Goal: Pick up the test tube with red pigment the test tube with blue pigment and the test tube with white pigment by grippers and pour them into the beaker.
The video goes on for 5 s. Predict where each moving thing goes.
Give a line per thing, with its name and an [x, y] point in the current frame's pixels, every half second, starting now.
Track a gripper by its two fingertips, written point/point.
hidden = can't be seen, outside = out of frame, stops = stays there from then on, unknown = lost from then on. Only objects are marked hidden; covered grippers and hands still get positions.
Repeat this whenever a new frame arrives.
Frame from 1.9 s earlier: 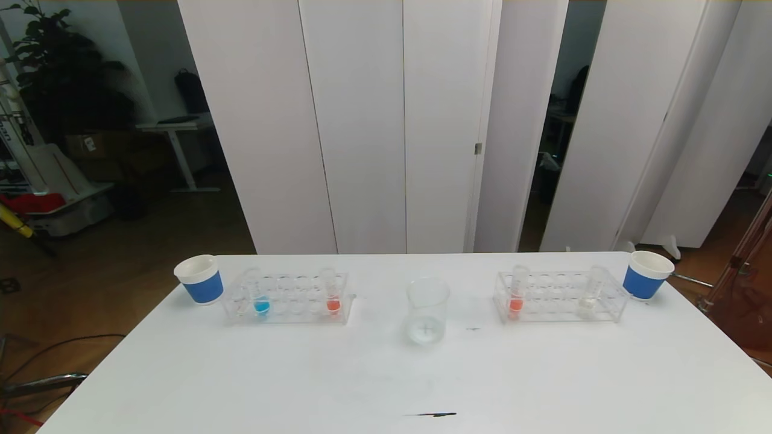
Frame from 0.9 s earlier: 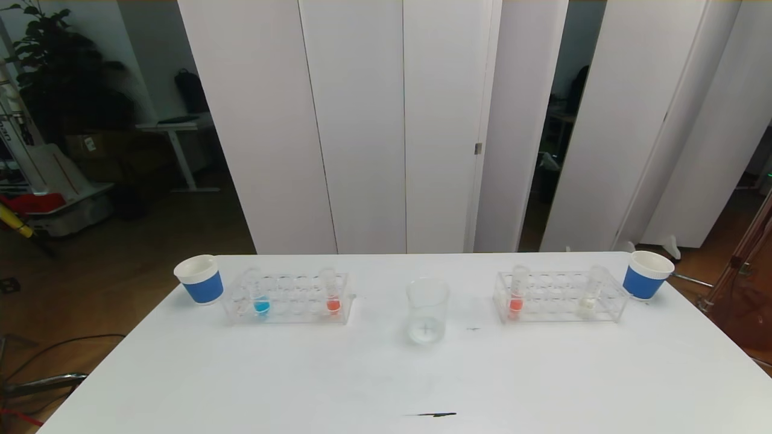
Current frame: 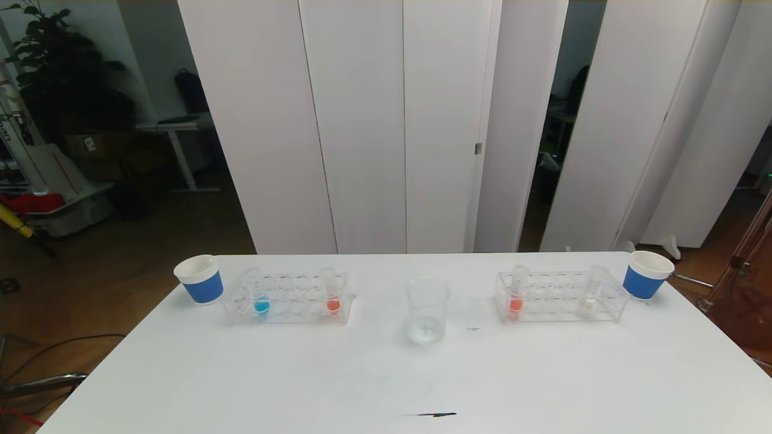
test tube with red pigment: [517, 293] [517, 293] [517, 293] [517, 293] [517, 293] [517, 293] [517, 293] [517, 293] [517, 293] [518, 283] [519, 270]
right gripper: outside outside outside [727, 180]/[764, 184] [575, 227]/[645, 223] [547, 256]/[609, 253] [519, 285]/[572, 283] [498, 276]/[545, 276] [494, 274]/[538, 274] [497, 265]/[535, 265] [503, 253]/[533, 254]

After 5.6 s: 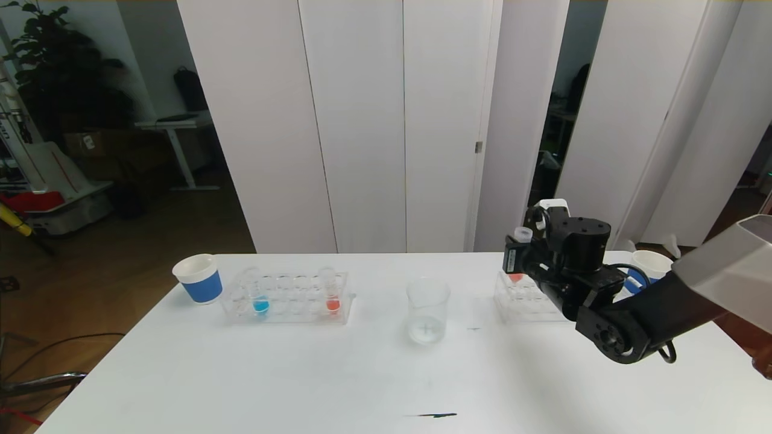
test tube with red pigment: [520, 254] [498, 215] [475, 175] [458, 181] [445, 195] [442, 202] stops
right gripper: [509, 239]/[531, 240] [484, 201]/[508, 200] [458, 163]/[485, 159] [440, 174]/[464, 162] [427, 199]/[437, 181] [424, 208]/[431, 188] [424, 211]/[429, 192] stops

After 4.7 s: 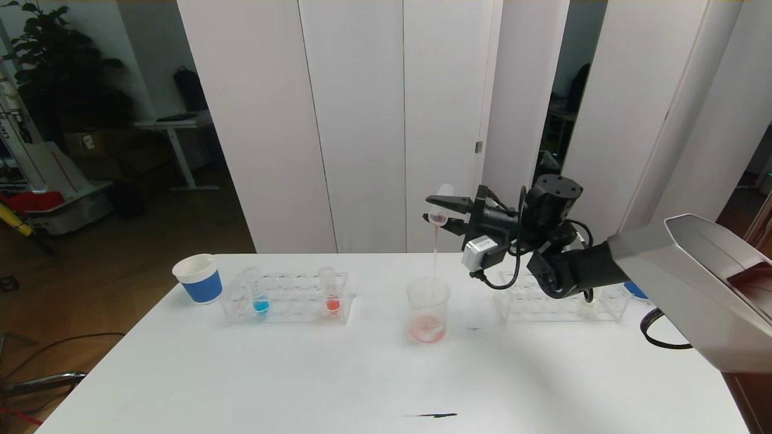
test tube with red pigment: [442, 205] [442, 198] [442, 191] [447, 178] hidden [502, 184] [511, 194] [593, 177] [706, 157] [719, 179] [693, 215]
right gripper: [423, 216]/[426, 199] [423, 210]/[426, 193] [422, 204]/[426, 188] [428, 190]/[432, 173] [460, 169]/[470, 153] [485, 175]/[503, 165] [499, 185]/[522, 182] [581, 163]/[607, 163] [696, 139]/[724, 142] [711, 161]/[736, 166] [687, 199]/[709, 203]

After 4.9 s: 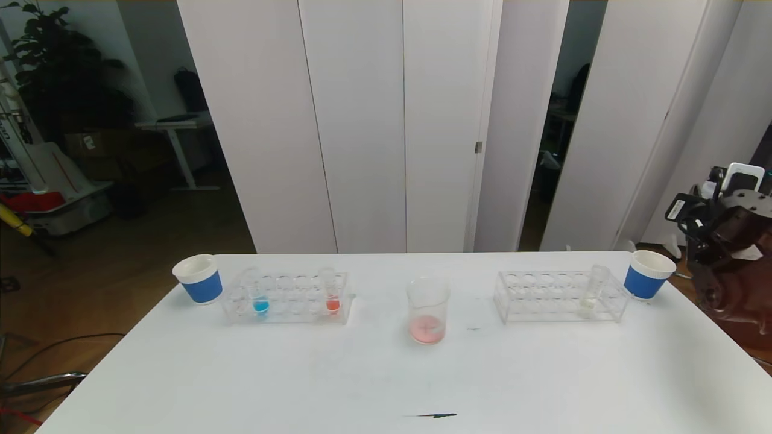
test tube with red pigment: [698, 211] [663, 241] [656, 250] [656, 253] [653, 260] [648, 271] stops
right gripper: [692, 194]/[714, 199] [656, 226]/[676, 230] [650, 235]/[669, 239] [648, 236]/[672, 240] [639, 235]/[681, 239] [645, 216]/[695, 220] [688, 146]/[750, 148] outside outside outside outside

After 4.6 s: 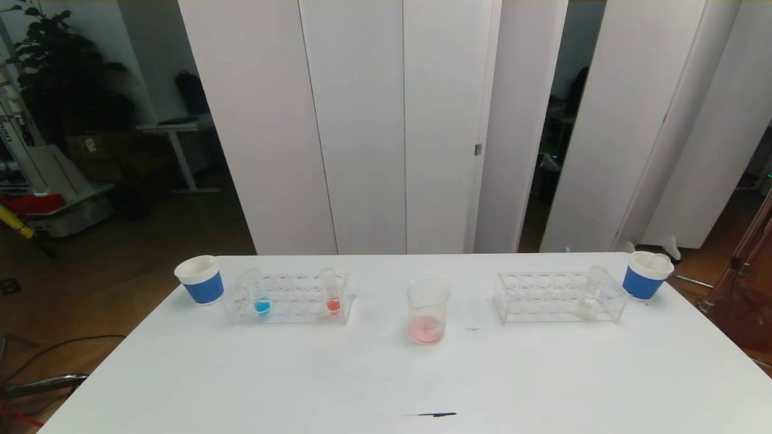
left gripper: outside outside outside outside outside outside [85, 244]/[173, 247] [144, 261]/[215, 261] [204, 278]/[258, 276] [226, 281]/[273, 278] [237, 281]/[271, 279]

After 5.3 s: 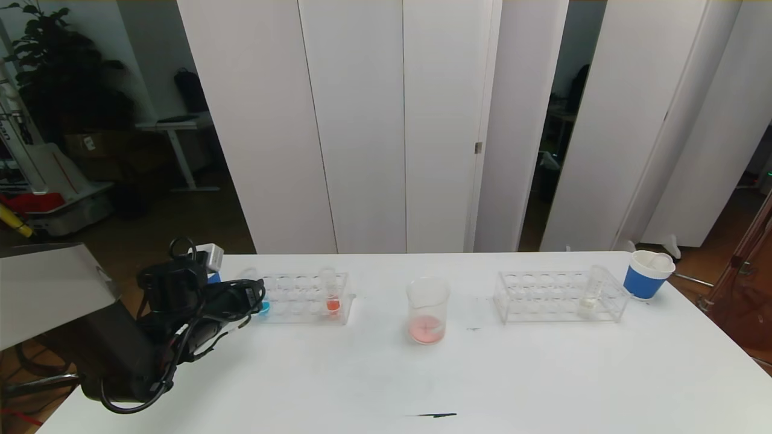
test tube with blue pigment: [257, 293] [257, 290] [254, 281] [254, 256] [270, 211] [296, 185] [341, 196] [387, 208] [395, 225] [401, 242] [409, 245]
left gripper: [246, 283]/[263, 282] [245, 281]/[263, 279] [243, 272]/[262, 271] [241, 249]/[261, 246] [254, 202]/[276, 201] [279, 175]/[302, 176] [329, 186]/[350, 193] [379, 197]/[397, 211] [391, 213]/[406, 230] [400, 230]/[411, 248] [410, 235]/[419, 254]

